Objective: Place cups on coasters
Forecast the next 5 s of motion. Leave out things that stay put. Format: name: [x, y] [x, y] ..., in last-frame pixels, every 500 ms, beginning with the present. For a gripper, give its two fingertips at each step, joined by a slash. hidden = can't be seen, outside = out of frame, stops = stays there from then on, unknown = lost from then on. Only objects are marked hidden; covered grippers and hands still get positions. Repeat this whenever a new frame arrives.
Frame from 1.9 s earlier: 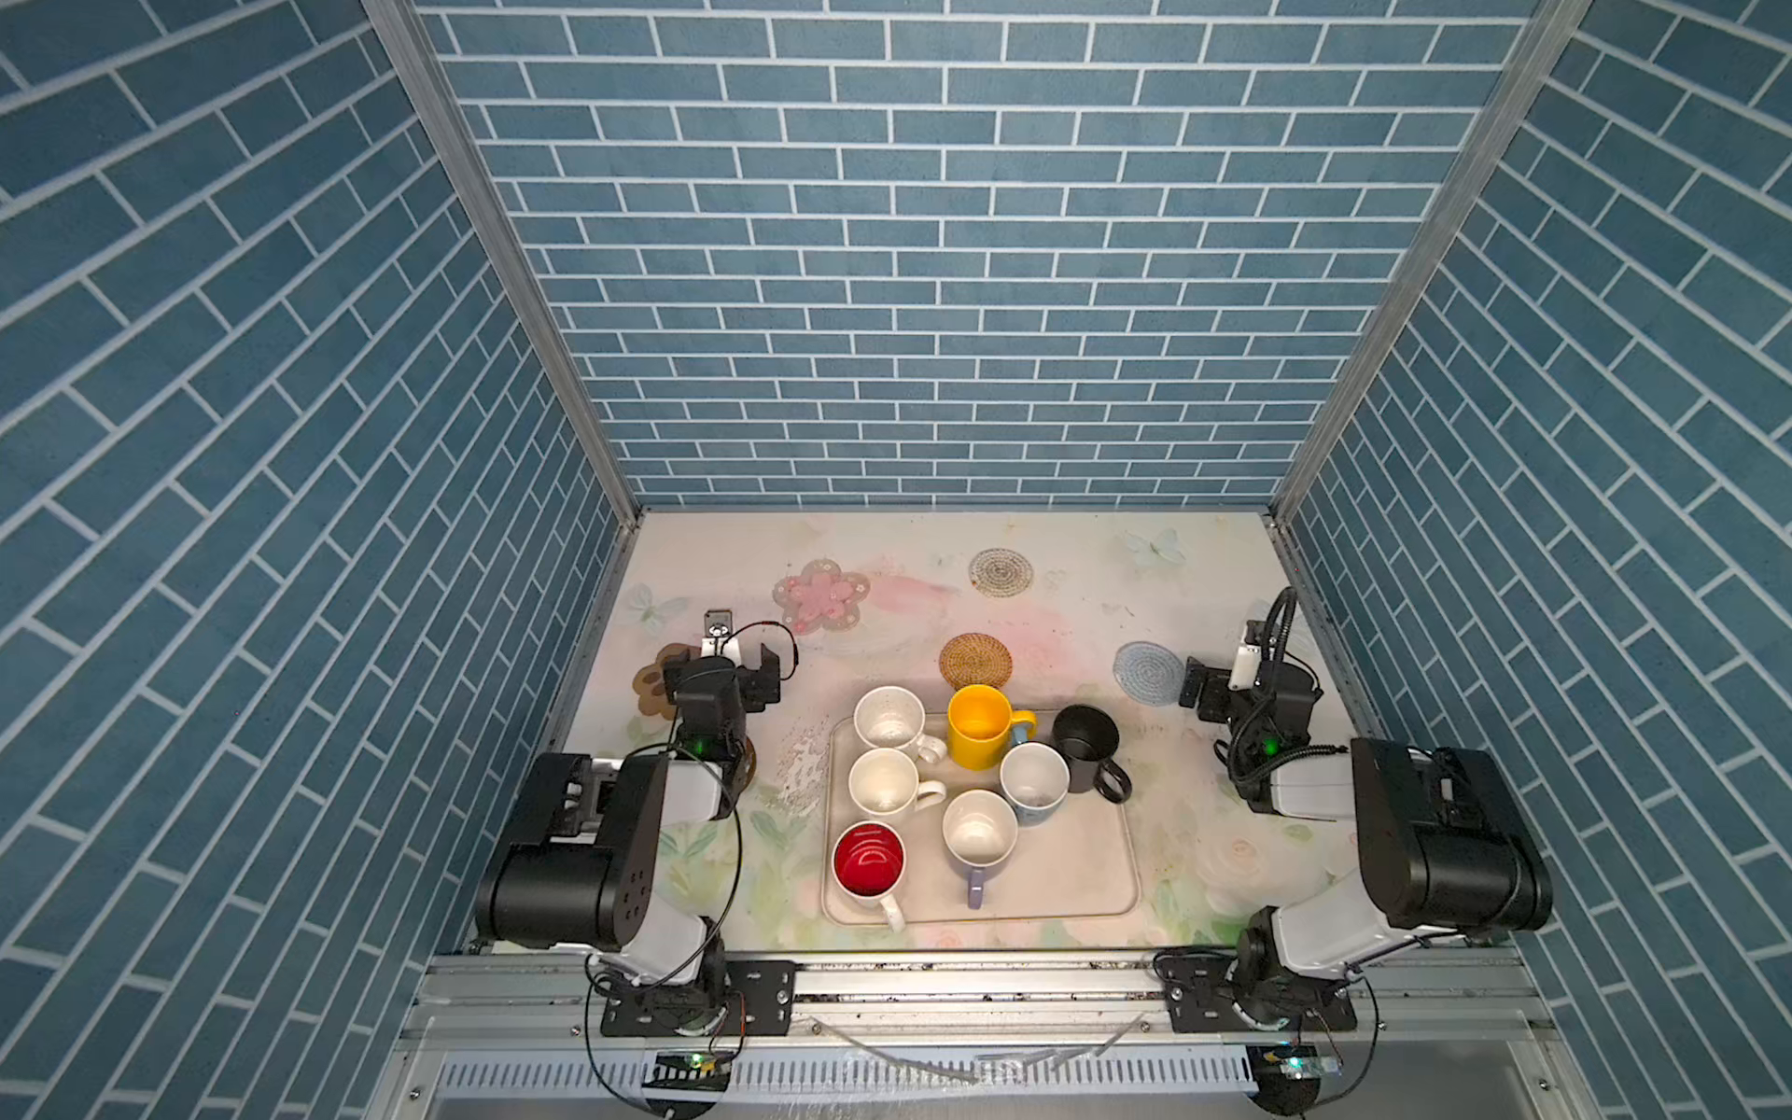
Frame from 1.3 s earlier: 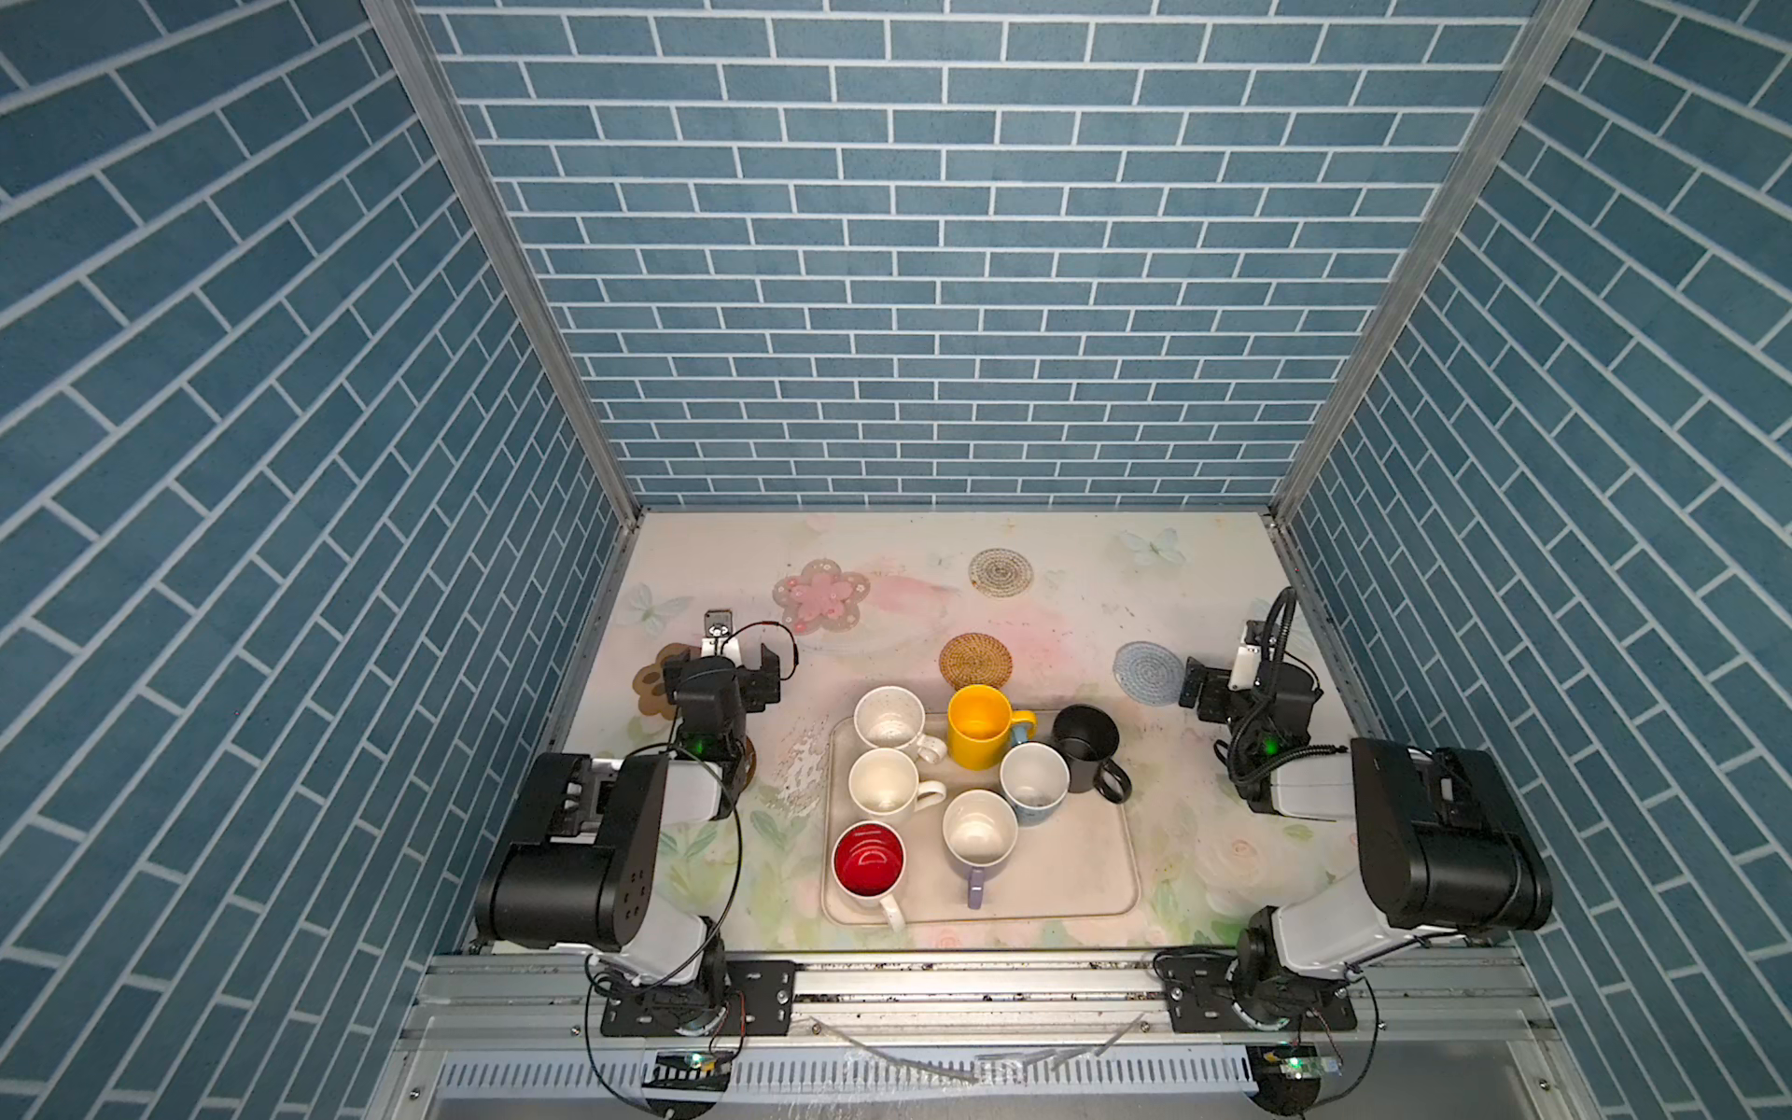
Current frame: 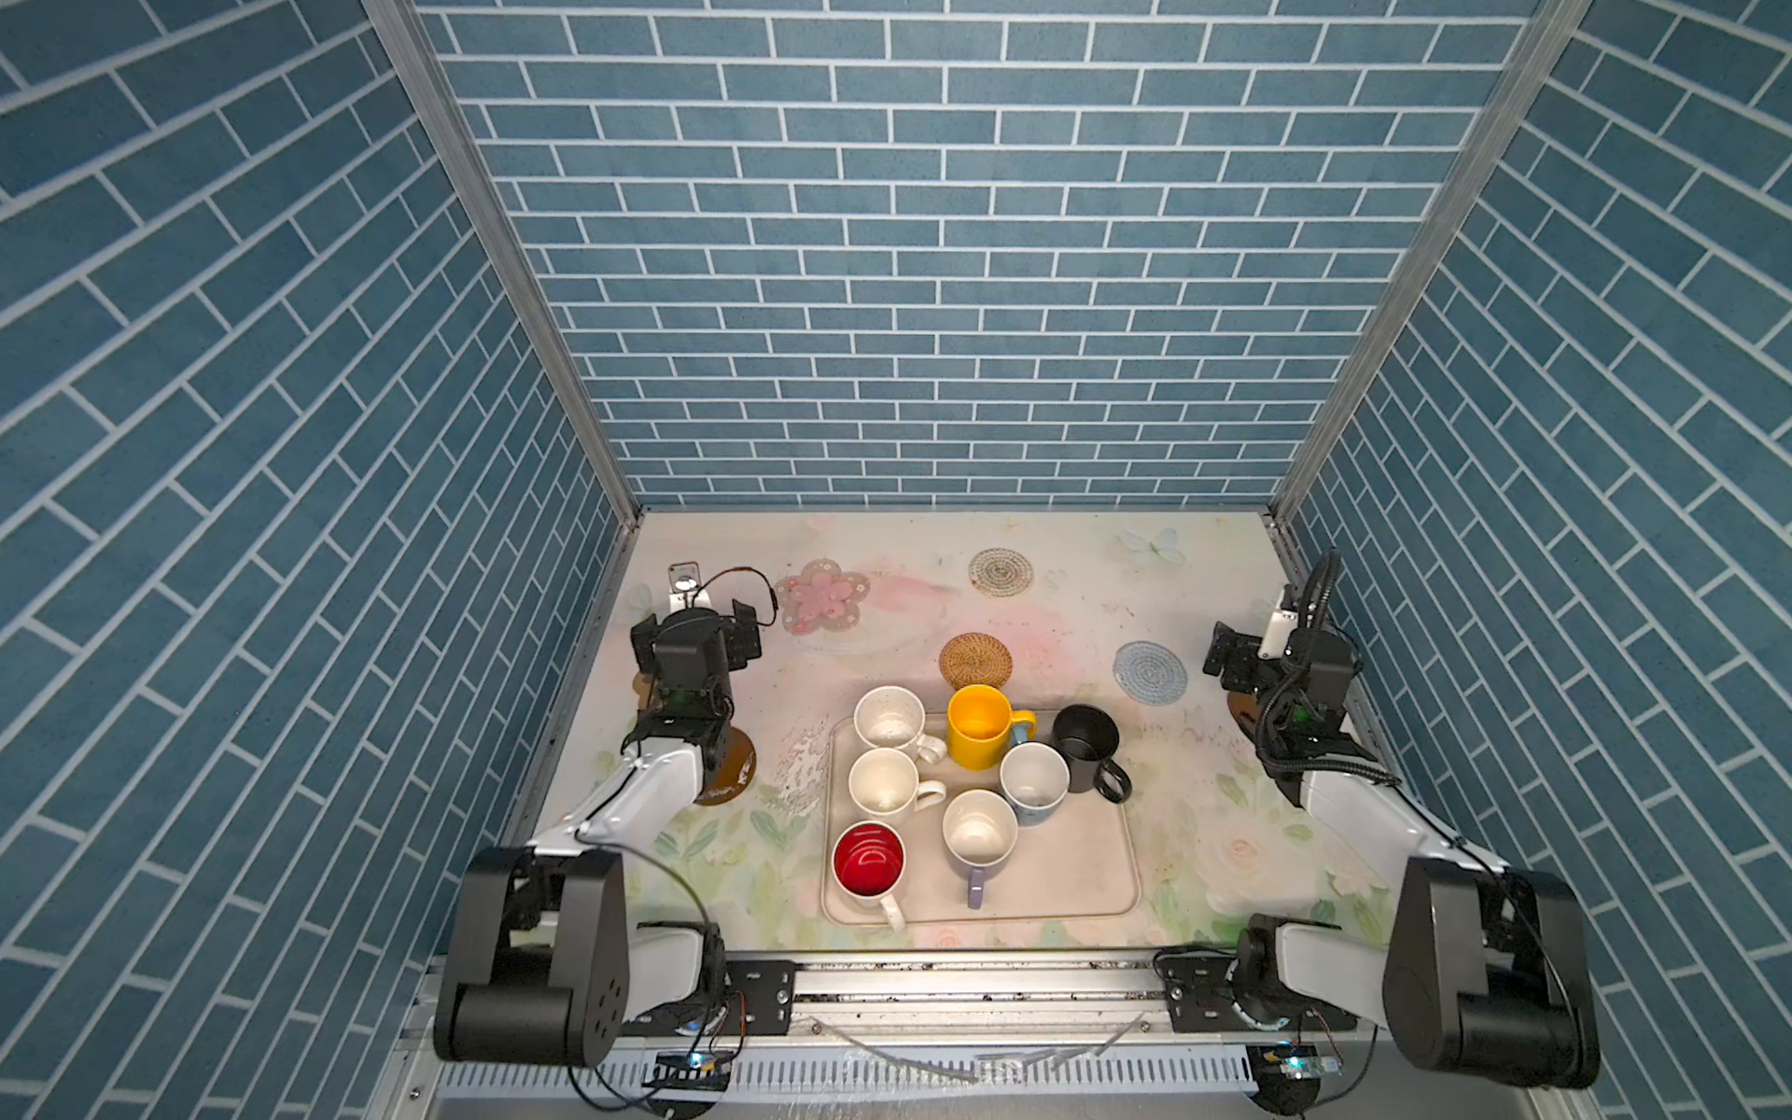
blue-grey round coaster: [1148, 672] [1148, 672] [1148, 672] [1148, 672] [1152, 665] [1163, 648] [1183, 611] [1194, 606] stops
robot's left gripper: [657, 616]/[732, 603] [637, 573]/[722, 555] [694, 615]/[775, 607] [704, 649]/[782, 639] [712, 666]/[790, 656] [721, 665]/[797, 656] [721, 665]/[798, 657] [721, 666]/[798, 658] [742, 657]/[821, 656] [792, 672]/[871, 685] [797, 676]/[874, 690]
robot's right gripper: [1220, 625]/[1289, 640] [1236, 609]/[1294, 630] [1193, 655]/[1231, 671] [1159, 666]/[1184, 675] [1144, 672]/[1168, 680] [1157, 645]/[1182, 652] [1183, 600]/[1207, 610] [1203, 595]/[1231, 610] [1221, 586]/[1265, 612] [1254, 703]/[1302, 743] [1276, 723]/[1311, 766]

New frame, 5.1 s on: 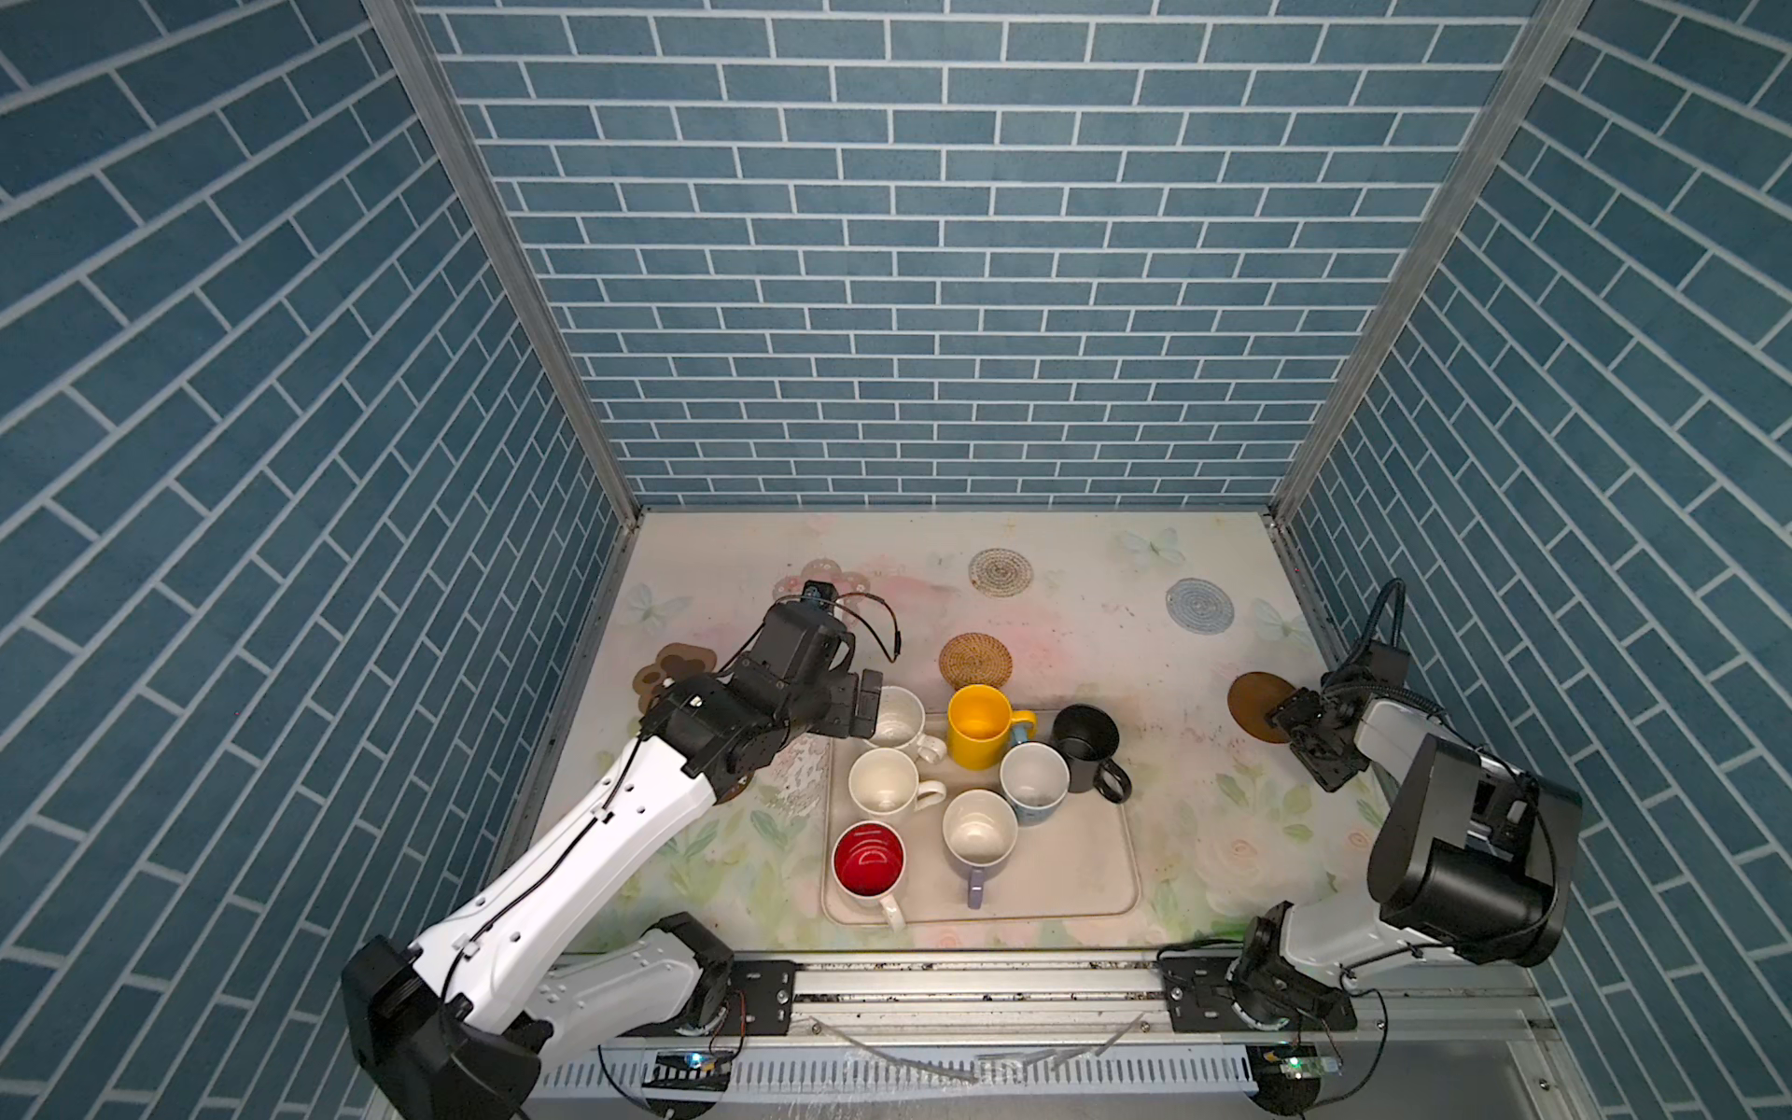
brown round wooden coaster: [1268, 706] [1268, 706] [1235, 686] [1195, 663] [1155, 640] [1123, 622] [1123, 622] hidden hidden [1134, 608] [1134, 608]
robot's left gripper: [797, 676]/[874, 690] [798, 668]/[876, 682] [797, 663]/[875, 677] [790, 663]/[869, 677] [775, 672]/[856, 686] [775, 674]/[855, 687] [781, 672]/[860, 687] [778, 669]/[857, 684] [780, 641]/[859, 656] [782, 606]/[859, 617] [794, 588]/[867, 597]
robot's right gripper: [1275, 724]/[1311, 766] [1281, 700]/[1308, 733] [1243, 681]/[1269, 709] [1167, 642]/[1193, 665] [1132, 618]/[1157, 639] [1127, 625]/[1160, 651] [1087, 645]/[1116, 663] [1076, 614]/[1105, 631] [1066, 610]/[1096, 624] [1028, 556]/[1054, 569] [998, 548]/[1019, 562]

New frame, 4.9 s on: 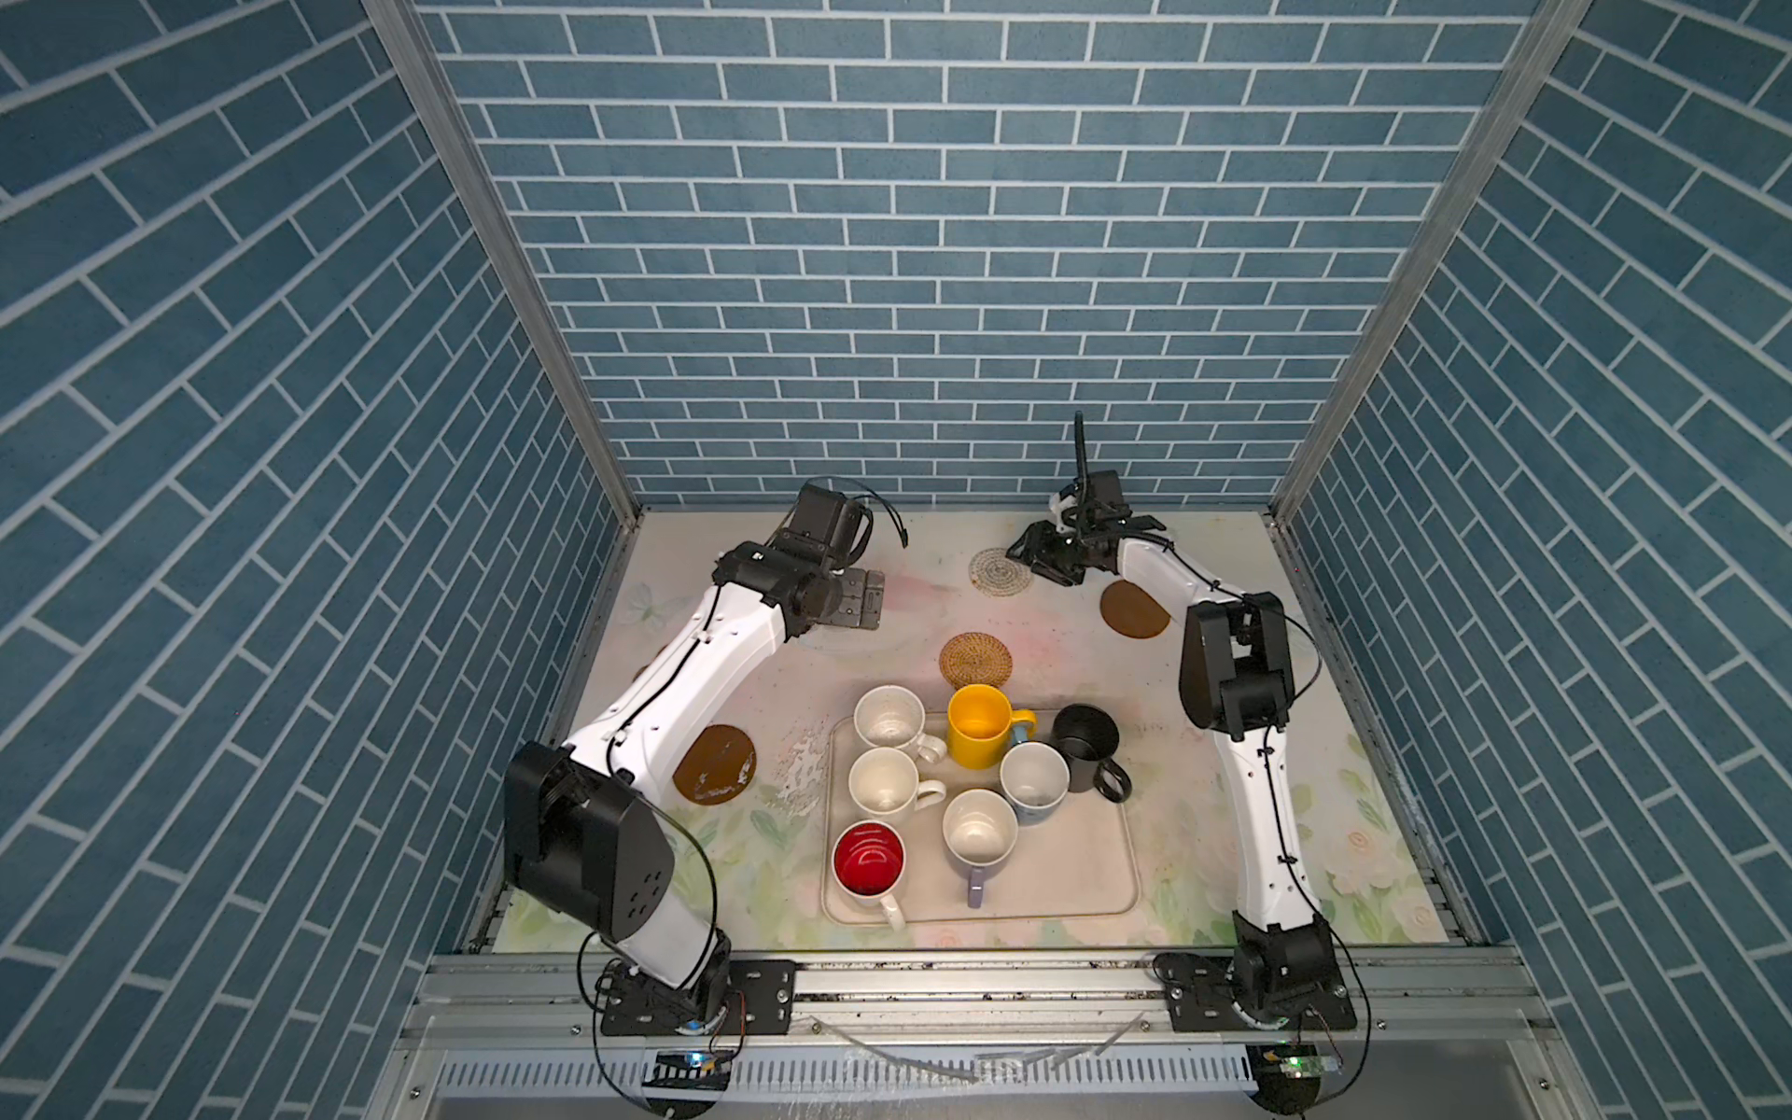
pale woven round coaster: [1000, 571] [1000, 571] [1014, 586] [1036, 607] [1060, 617] stops
robot's left gripper: [792, 591]/[866, 600] [796, 588]/[869, 597] [785, 602]/[860, 609] [788, 613]/[863, 617] [789, 615]/[863, 619] [812, 597]/[875, 602] [873, 586]/[910, 590] [850, 594]/[917, 603] [809, 618]/[882, 621] stops
robot's right gripper: [1004, 554]/[1027, 568] [988, 556]/[1009, 568] [1001, 573]/[1026, 584] [1025, 601]/[1052, 611] [1045, 606]/[1075, 615] [1055, 601]/[1086, 611] [1047, 549]/[1077, 560] [985, 590]/[1012, 599] [960, 630]/[987, 637] [959, 651]/[987, 657] [971, 613]/[1001, 618]

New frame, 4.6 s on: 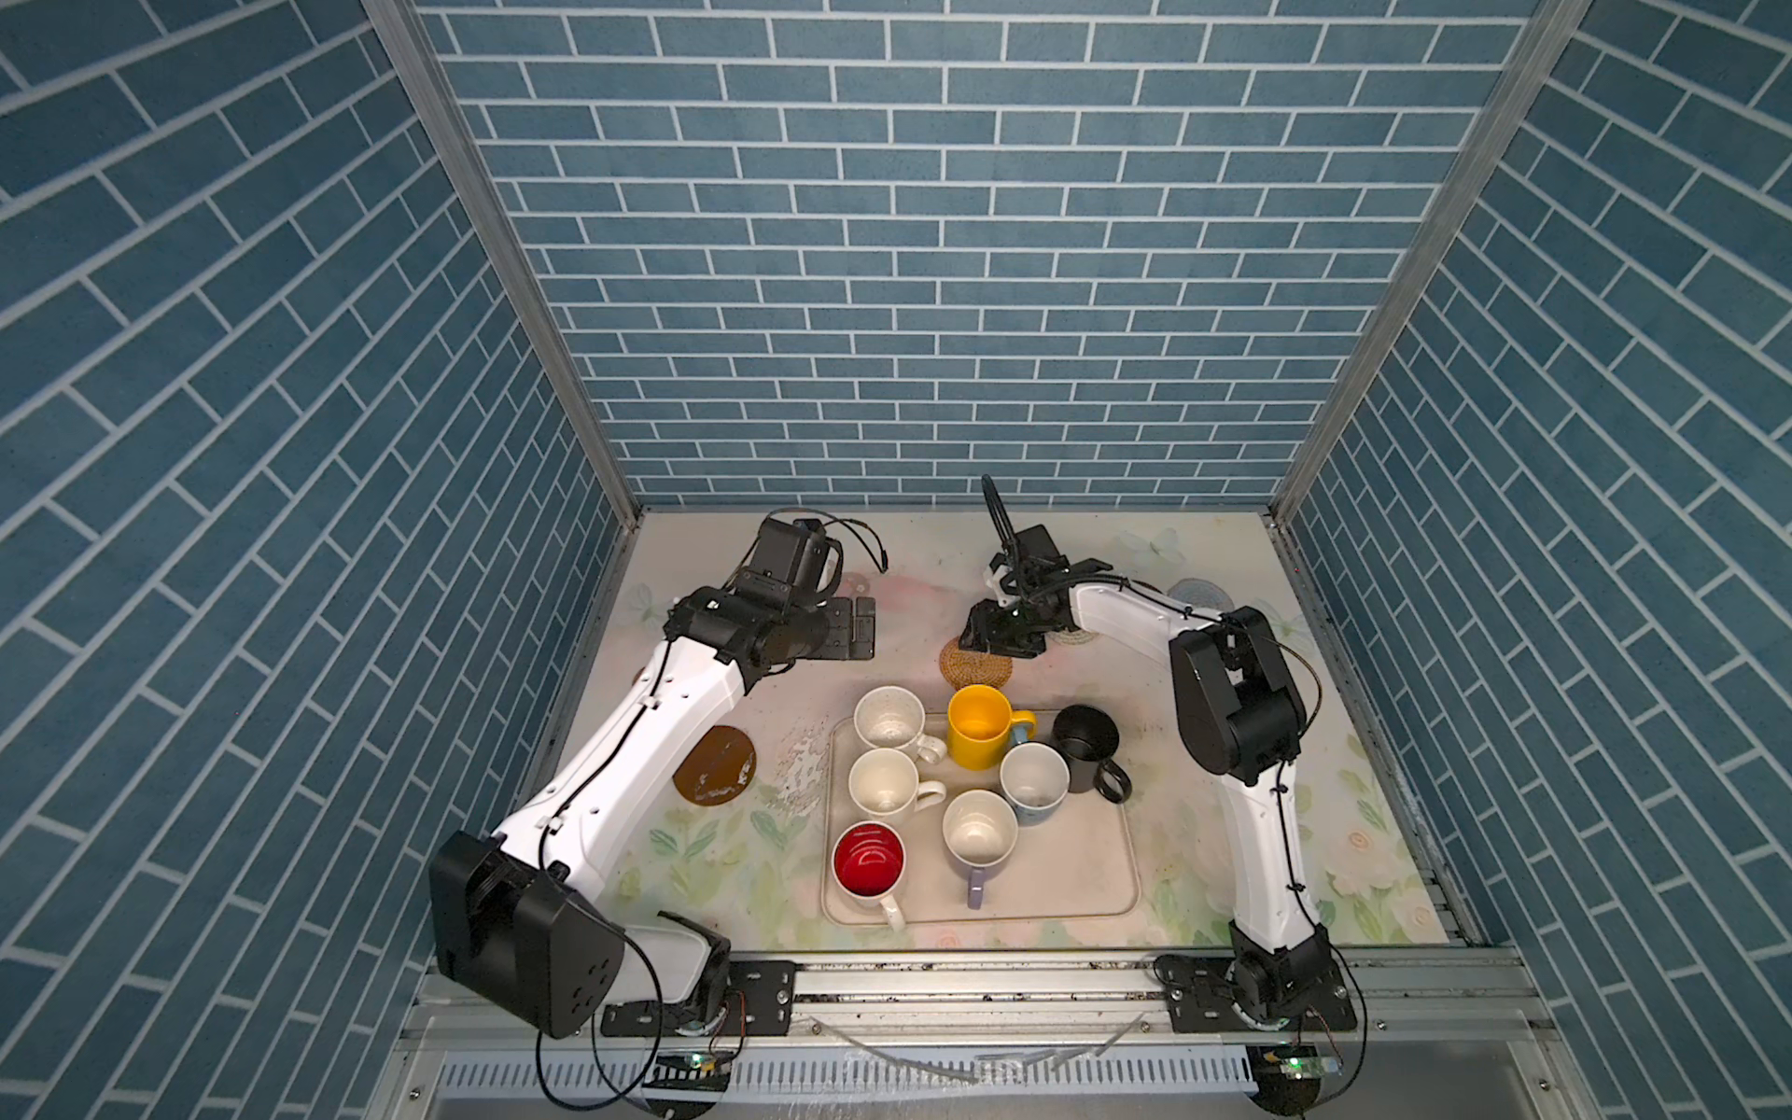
tan rattan round coaster: [974, 661] [986, 640] [998, 619] stops
pink flower-shaped coaster: [820, 596] [820, 596] [820, 596] [820, 596] [820, 596] [820, 596] [820, 596] [820, 596] [827, 599] [858, 604] [885, 607]
robot's left gripper: [795, 625]/[870, 626] [799, 629]/[873, 630] [798, 632]/[871, 635] [788, 607]/[859, 608] [791, 564]/[852, 563] [762, 571]/[815, 561] [767, 577]/[816, 565] [775, 580]/[822, 568] [778, 590]/[824, 579] [810, 591]/[856, 584] [836, 596]/[881, 595]
robot's right gripper: [962, 645]/[991, 650] [975, 605]/[1005, 610] [991, 594]/[1021, 600] [981, 583]/[1010, 589] [998, 534]/[1027, 539] [1022, 602]/[1052, 606] [1032, 612]/[1062, 615] [1036, 613]/[1066, 617] [1039, 618]/[1070, 622] [1046, 636]/[1077, 639] [1042, 634]/[1072, 637]

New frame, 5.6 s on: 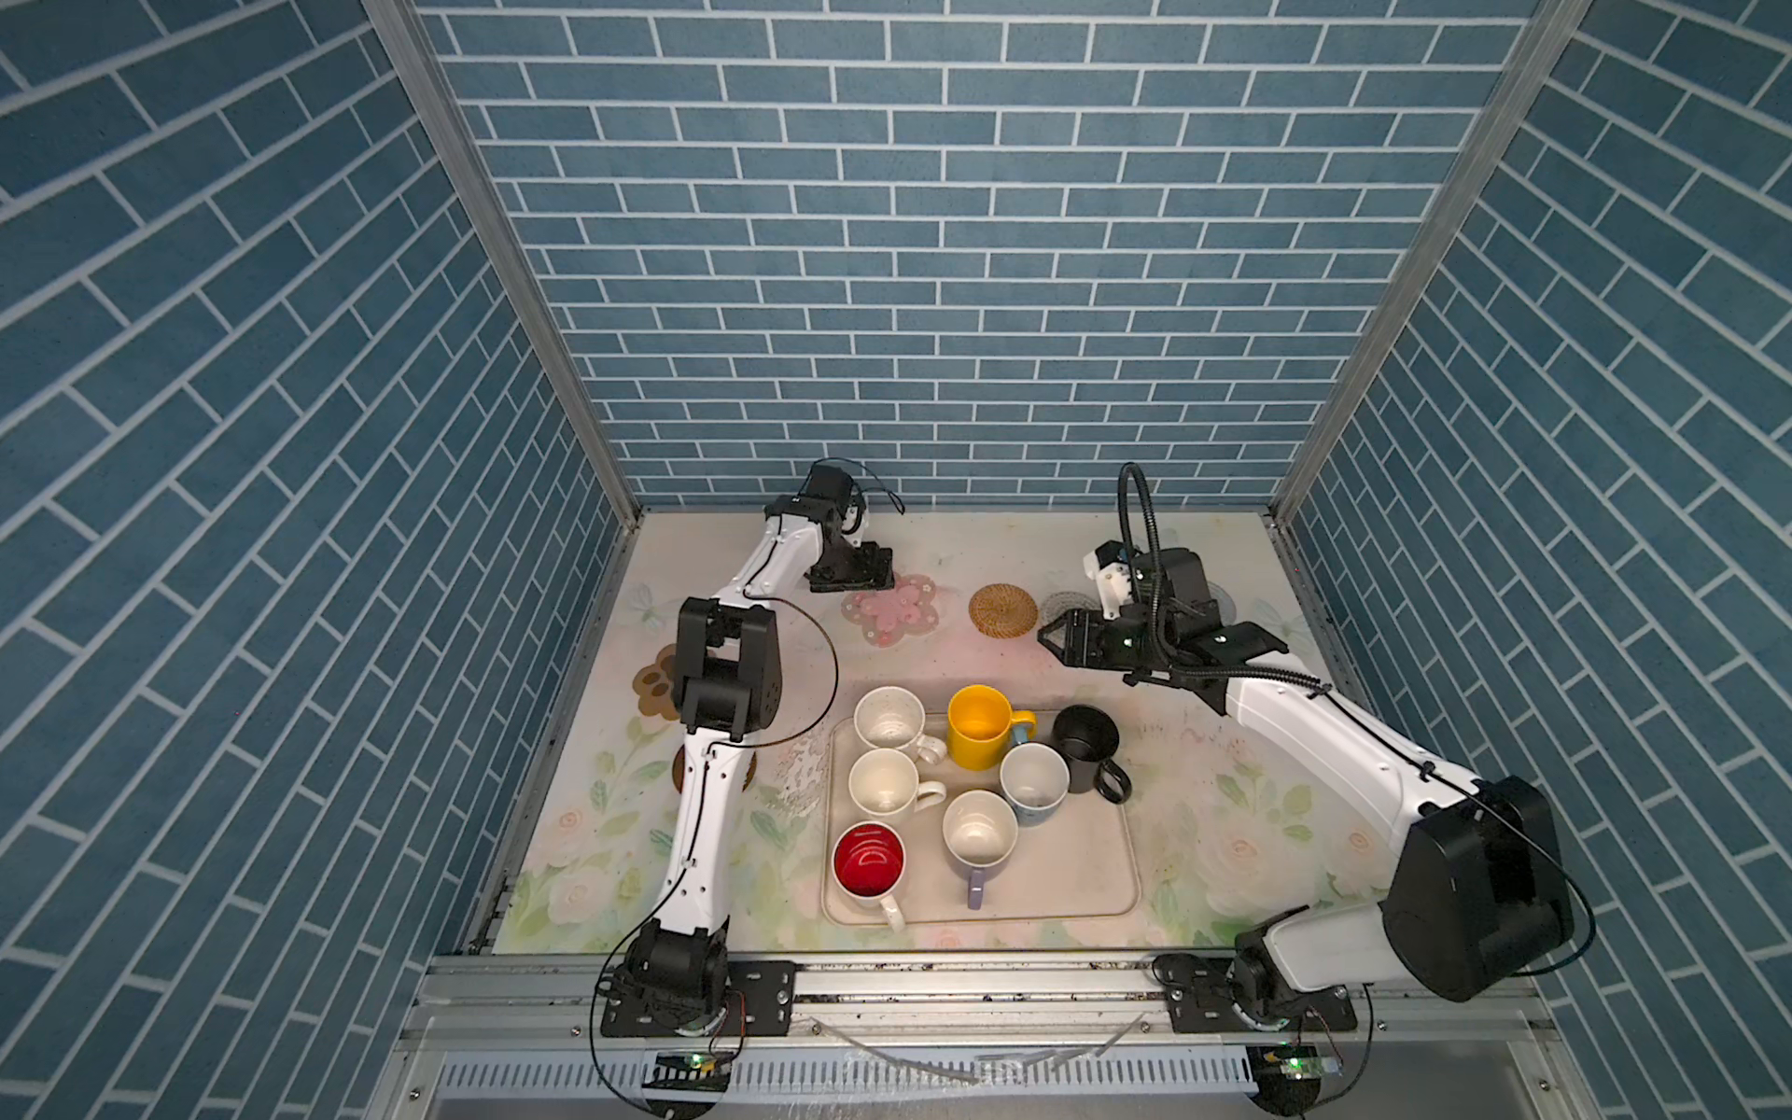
robot's left gripper: [847, 585]/[893, 583] [857, 583]/[901, 578] [874, 597]/[913, 598] [861, 606]/[909, 608] [766, 574]/[832, 566] [667, 651]/[729, 625] [628, 681]/[677, 650] [647, 695]/[684, 671] [642, 694]/[690, 662] stops
robot's right gripper: [1039, 636]/[1069, 638] [1038, 642]/[1068, 645] [1038, 642]/[1068, 646] [1037, 643]/[1068, 646] [1027, 633]/[1058, 637] [994, 608]/[1024, 611] [977, 585]/[1005, 587] stops

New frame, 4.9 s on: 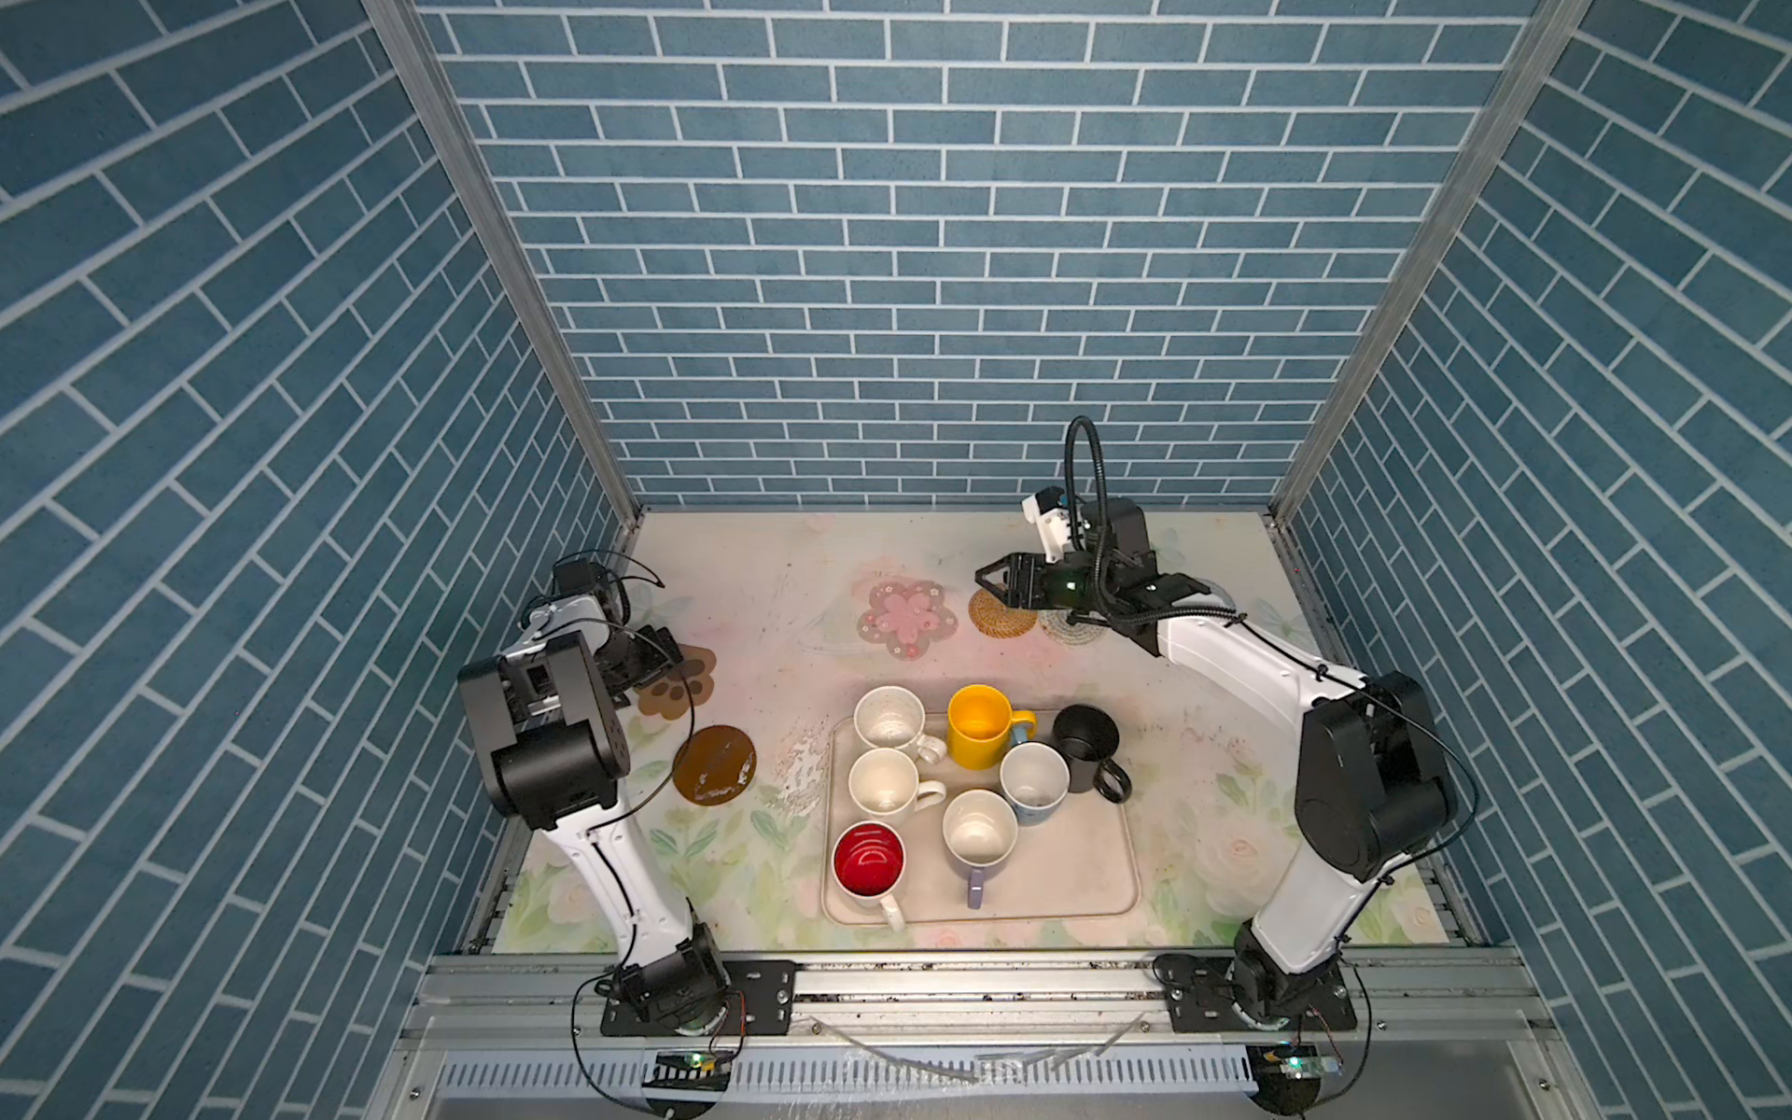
brown paw-shaped coaster: [675, 680] [689, 675] [728, 663] [757, 659] [762, 658] [762, 658] [776, 647] [797, 628] [808, 619] stops
robot's left gripper: [630, 700]/[679, 668] [651, 683]/[691, 655] [692, 660]/[729, 635] [734, 632]/[775, 608] [702, 650]/[751, 624] [716, 691]/[760, 664] [736, 672]/[771, 646] [769, 643]/[801, 617] [782, 643]/[821, 616] [727, 640]/[788, 605] [683, 741]/[748, 696]
robot's right gripper: [976, 577]/[1001, 578] [977, 575]/[1003, 576] [979, 575]/[1004, 576] [986, 574]/[1012, 575] [992, 585]/[1019, 586] [998, 598]/[1025, 598] [1002, 602]/[1030, 603] [1008, 608]/[1036, 609] [1013, 610]/[1043, 611] [1014, 623]/[1046, 624] [1017, 632]/[1049, 632]

